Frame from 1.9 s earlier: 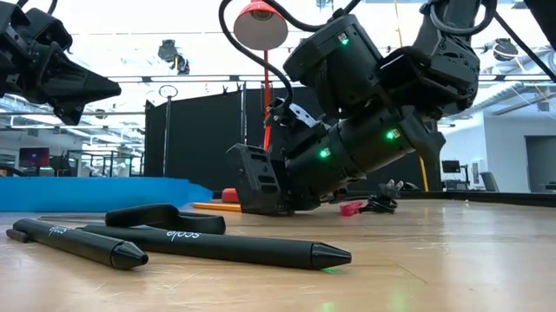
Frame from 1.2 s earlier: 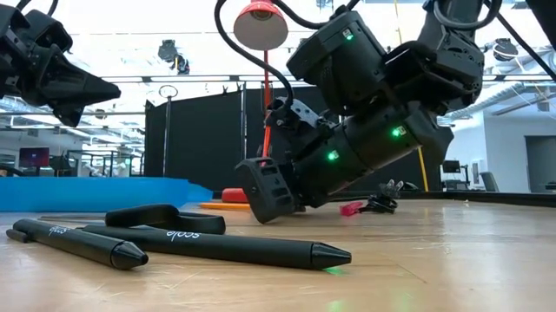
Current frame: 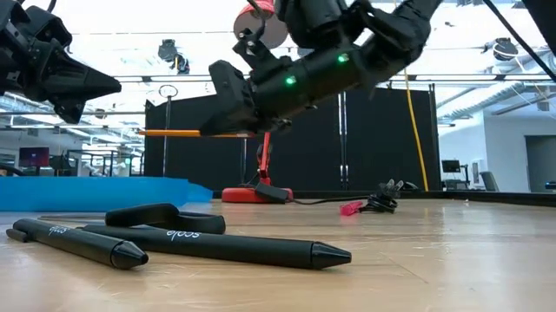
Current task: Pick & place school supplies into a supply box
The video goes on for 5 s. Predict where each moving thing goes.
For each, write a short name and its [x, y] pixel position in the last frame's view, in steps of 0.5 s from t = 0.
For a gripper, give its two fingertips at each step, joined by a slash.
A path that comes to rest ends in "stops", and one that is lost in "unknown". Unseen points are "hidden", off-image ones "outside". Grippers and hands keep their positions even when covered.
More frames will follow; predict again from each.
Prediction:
orange pencil: [195, 133] [162, 114] [127, 146] [129, 177] [129, 185] stops
robot's left gripper: [119, 86]/[117, 84] [114, 64]/[112, 60] [115, 58]/[112, 54] [113, 58]/[110, 54] [112, 65]/[109, 62] [112, 68]/[109, 64] [111, 73]/[108, 69] [113, 72]/[111, 69] [115, 74]/[113, 71] [124, 43]/[123, 39] [120, 69]/[118, 65]
robot's right gripper: [202, 125]/[202, 125] [177, 106]/[178, 107] [139, 136]/[139, 137] [135, 145]/[140, 149] [132, 145]/[139, 149] [139, 144]/[146, 149] [196, 112]/[203, 116] [272, 79]/[276, 85] [275, 89]/[277, 94] [268, 80]/[270, 86] [277, 88]/[276, 95]

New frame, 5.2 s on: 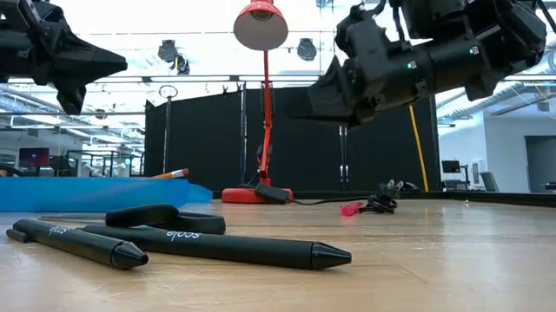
pink highlighter: [351, 208] [351, 208] [351, 208] [351, 208] [351, 208] [351, 208] [351, 208] [351, 208] [345, 209] [338, 209] [332, 210]
black bundled power cord: [379, 198] [379, 198] [379, 198] [379, 198] [379, 198] [381, 199] [384, 199] [385, 199] [389, 199] [393, 199] [397, 199]
robot's left gripper: [125, 64]/[124, 60] [121, 58]/[119, 54] [113, 71]/[110, 66] [126, 90]/[125, 86] [129, 93]/[127, 89] [130, 88]/[129, 84] [130, 90]/[128, 86] [129, 95]/[128, 91] [128, 96]/[127, 92] [130, 98]/[129, 95] [130, 100]/[129, 97]
robot's right gripper: [277, 101]/[280, 105] [279, 86]/[278, 95] [312, 32]/[303, 49] [303, 115]/[304, 120] [317, 162]/[320, 165] [332, 182]/[336, 187] [353, 187]/[358, 192] [344, 176]/[350, 184] [343, 184]/[349, 190] [341, 203]/[347, 208] [345, 195]/[349, 201]

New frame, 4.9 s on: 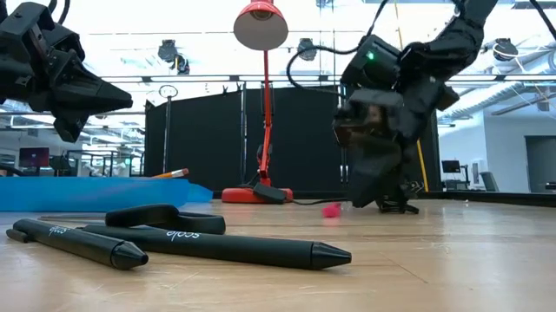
pink highlighter: [332, 210] [332, 210] [332, 210] [332, 210] [332, 210] [332, 210] [332, 210] [334, 209] [333, 207] [325, 206] [315, 205]
robot's left gripper: [130, 100]/[129, 97] [129, 105]/[129, 101] [129, 105]/[129, 101] [129, 105]/[129, 101] [129, 105]/[129, 102] [128, 110]/[127, 107] stops
robot's right gripper: [344, 194]/[347, 201] [328, 170]/[325, 175] [326, 179]/[320, 177] [327, 186]/[321, 182] [308, 184]/[304, 176] [271, 142]/[280, 135] [309, 188]/[330, 191] [315, 203]/[332, 208] [323, 206]/[325, 206] [289, 178]/[290, 178] [276, 166]/[276, 166]

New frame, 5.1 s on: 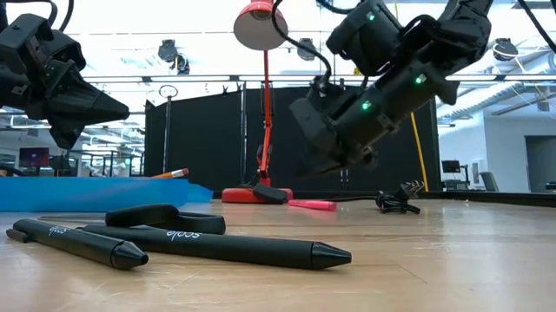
pink highlighter: [312, 205] [312, 205] [312, 205] [312, 205] [310, 206] [308, 206] [306, 206] [282, 188] [245, 160] [209, 132] [175, 147]
robot's left gripper: [127, 112]/[126, 109] [126, 115]/[125, 112] [127, 115]/[126, 112] [126, 117]/[126, 114] [127, 117]/[126, 113] [126, 119]/[125, 116] [126, 120]/[125, 117] [125, 122]/[125, 119] [125, 121]/[125, 118] [128, 105]/[127, 101] [128, 75]/[126, 71]
robot's right gripper: [290, 170]/[290, 170] [302, 166]/[315, 168] [311, 178]/[331, 182] [308, 197]/[326, 198] [317, 234]/[336, 229] [330, 235]/[340, 233] [312, 221]/[315, 220] [289, 179]/[292, 179] [249, 153]/[252, 154] [204, 120]/[207, 121] [177, 131]/[179, 133]

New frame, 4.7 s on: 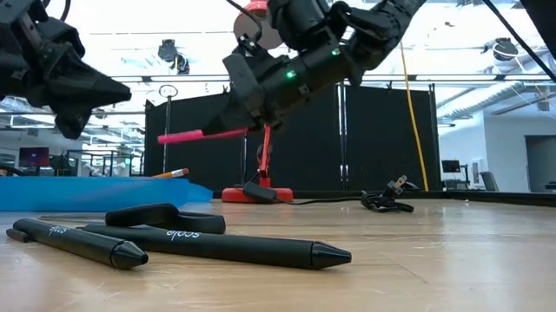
orange pencil: [129, 185] [129, 185] [128, 185] [123, 185] [121, 185] [121, 185] [120, 185] [113, 185] [108, 186] stops
pink highlighter: [204, 134] [163, 151] [136, 164] [120, 188] [117, 192] stops
robot's left gripper: [128, 94]/[127, 90] [128, 76]/[126, 72] [126, 76]/[124, 72] [126, 77]/[124, 72] [125, 85]/[123, 81] [124, 86]/[122, 82] [126, 88]/[124, 84] [126, 92]/[124, 88] stops
robot's right gripper: [201, 124]/[204, 125] [159, 140]/[162, 142] [141, 149]/[145, 151] [138, 145]/[144, 148] [132, 149]/[137, 151] [166, 142]/[166, 142] [185, 160]/[185, 160] [166, 158]/[166, 158] [53, 105]/[53, 105] outside outside

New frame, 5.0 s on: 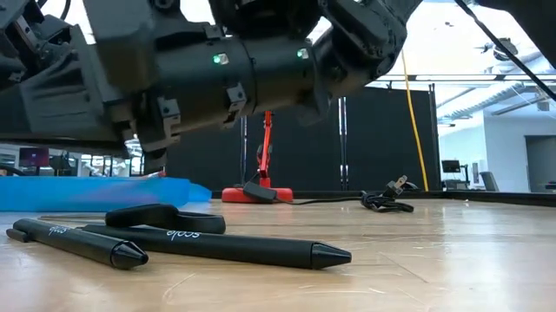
black pen: [77, 242] [77, 242] [79, 227] [80, 212] [109, 220] [132, 227] [130, 230] [129, 232] [128, 235] stops
black pen: [217, 246] [217, 246] [215, 247] [214, 247] [226, 241] [235, 237] stops

